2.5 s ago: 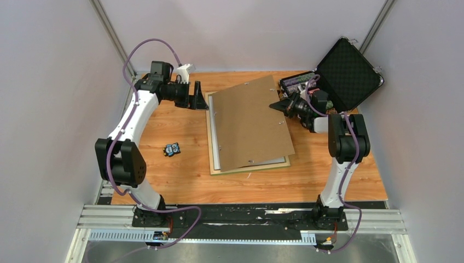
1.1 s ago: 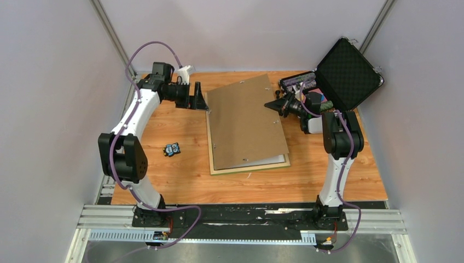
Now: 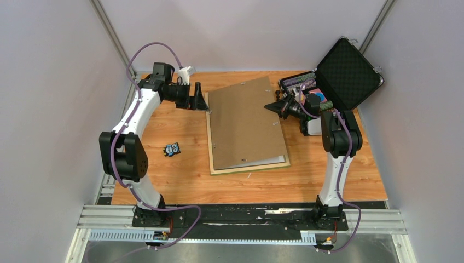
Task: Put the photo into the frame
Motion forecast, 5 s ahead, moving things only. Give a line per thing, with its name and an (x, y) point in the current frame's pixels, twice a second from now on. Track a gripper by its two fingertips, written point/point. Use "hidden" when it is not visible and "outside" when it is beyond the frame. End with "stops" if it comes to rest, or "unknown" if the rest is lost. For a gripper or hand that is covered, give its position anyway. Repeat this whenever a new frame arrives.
robot's right gripper: (265, 105)/(265, 105) (265, 106)/(265, 107) (265, 107)/(265, 108) (264, 109)/(264, 110) (264, 110)/(264, 110) (264, 110)/(264, 112) (263, 109)/(265, 115) (261, 110)/(266, 116) (259, 112)/(267, 117) stops

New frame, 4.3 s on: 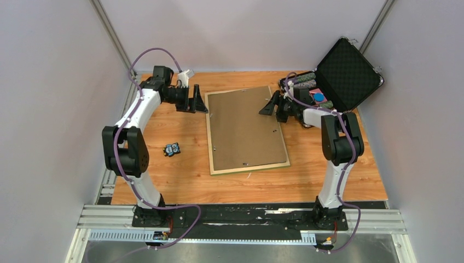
robot's left gripper: (196, 111)/(208, 111) (196, 113)/(208, 112) (196, 113)/(207, 113) (196, 114)/(207, 113) (195, 113)/(207, 113) (195, 113)/(207, 113) (194, 113)/(206, 113) (197, 117)/(211, 118) (202, 120)/(217, 121) stops
robot's right gripper: (260, 112)/(269, 117) (259, 114)/(270, 117) (259, 115)/(271, 117) (259, 116)/(271, 117) (260, 115)/(273, 116) (262, 111)/(275, 111) (265, 114)/(279, 112) (266, 119)/(278, 116) (269, 119)/(276, 118) (272, 119)/(279, 118) (275, 119)/(277, 119)

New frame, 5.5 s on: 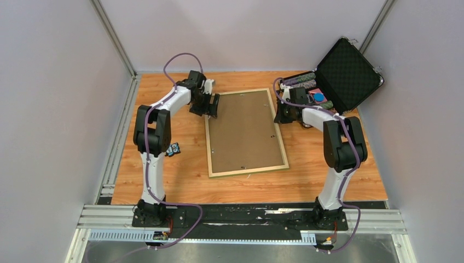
robot's left gripper: (203, 115)/(217, 117) (203, 118)/(214, 121) (205, 119)/(211, 120) (206, 119)/(211, 120) (206, 119)/(210, 121) (205, 117)/(211, 121) (206, 117)/(210, 121) (202, 112)/(213, 121) (200, 121)/(213, 131) (204, 145)/(216, 157) (205, 145)/(216, 155)

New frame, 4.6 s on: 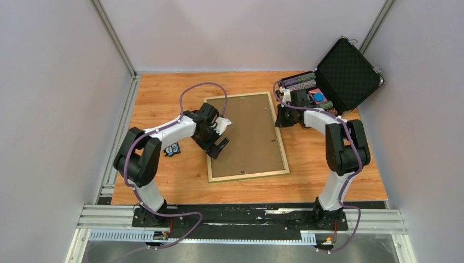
robot's left gripper: (205, 146)/(216, 158) (205, 145)/(216, 155) (206, 147)/(214, 154) (206, 149)/(213, 155) (207, 149)/(213, 155) (207, 149)/(213, 155) (207, 148)/(213, 155) (206, 143)/(214, 155) (206, 143)/(215, 153) (206, 143)/(215, 153) (196, 122)/(210, 129)

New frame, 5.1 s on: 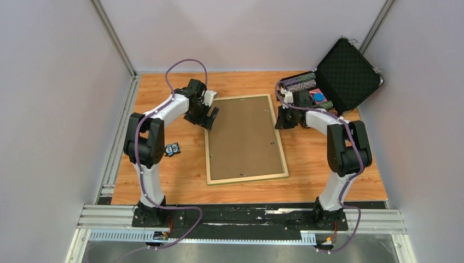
robot's left gripper: (197, 124)/(211, 130) (203, 130)/(211, 133) stops
robot's right gripper: (276, 128)/(277, 127) (274, 132)/(281, 131) (273, 129)/(283, 127) (270, 124)/(280, 123) (267, 116)/(278, 115) (268, 112)/(274, 111) stops

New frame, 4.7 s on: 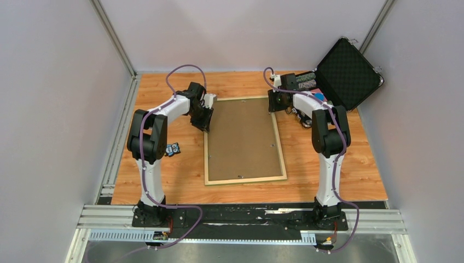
robot's right gripper: (270, 111)/(274, 110) (270, 112)/(274, 110) (272, 113)/(276, 111) (272, 115)/(276, 112) (273, 117)/(277, 114) (273, 117)/(278, 112) (272, 119)/(277, 114) (273, 117)/(280, 114) (275, 124)/(282, 123) (275, 130)/(277, 129) (271, 115)/(280, 112)

